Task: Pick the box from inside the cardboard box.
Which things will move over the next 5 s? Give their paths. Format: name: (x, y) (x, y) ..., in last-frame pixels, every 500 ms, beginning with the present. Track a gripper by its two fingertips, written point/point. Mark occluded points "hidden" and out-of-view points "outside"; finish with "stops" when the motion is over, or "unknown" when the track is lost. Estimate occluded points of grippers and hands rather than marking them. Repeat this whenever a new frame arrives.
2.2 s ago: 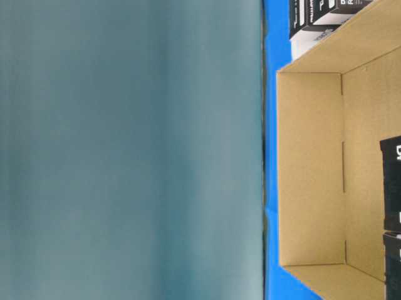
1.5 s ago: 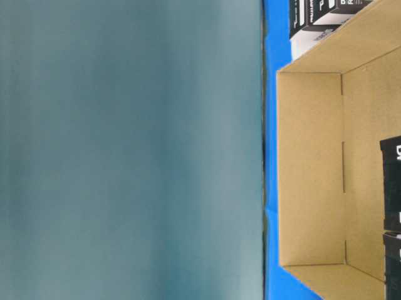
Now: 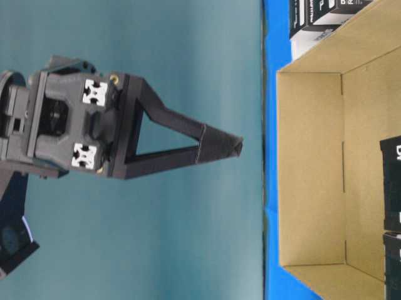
black Dynamixel box with white label: (393, 184) (393, 184) (393, 184) (393, 184) (393, 184) (393, 180) (391, 174) (386, 168) (376, 163) (368, 160) (365, 157)
robot's right gripper: (237, 162)/(233, 160) (263, 191)/(244, 180) (298, 202)/(277, 188) (383, 227)/(341, 202) outside/(365, 194) outside/(381, 193) outside/(376, 177) (391, 192)/(354, 168) (359, 187)/(331, 165) (343, 184)/(320, 162) (305, 192)/(289, 170)

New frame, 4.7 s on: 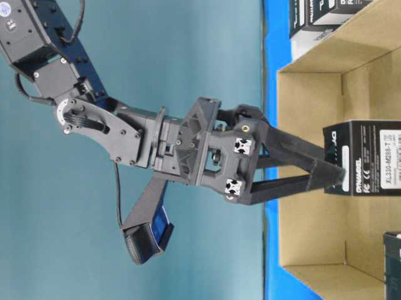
black Dynamixel box with white label: (366, 158) (364, 155) (362, 153) (362, 153) (362, 153) (362, 153) (362, 153) (362, 153) (363, 153) (352, 154) (223, 139)
robot's right gripper: (335, 184)/(314, 162) (263, 204)/(256, 182) (88, 180)/(121, 182) (64, 176)/(100, 182) (218, 166)/(206, 177) (305, 159)/(274, 170) (348, 161)/(308, 172) (393, 155)/(344, 166) (393, 164)/(350, 171) (388, 166)/(355, 172) (189, 177)/(186, 178)

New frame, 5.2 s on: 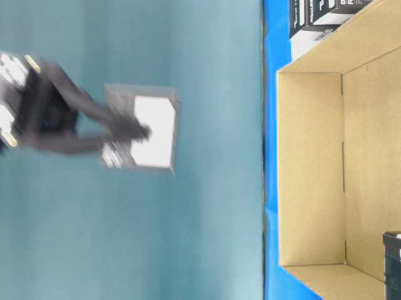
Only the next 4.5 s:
black Dynamixel box with white label: (140, 129) (65, 74) (117, 20) hidden hidden hidden hidden hidden hidden hidden
robot's right gripper: (134, 137)/(140, 145) (50, 80)/(72, 94) outside/(123, 1) outside outside outside outside outside outside outside

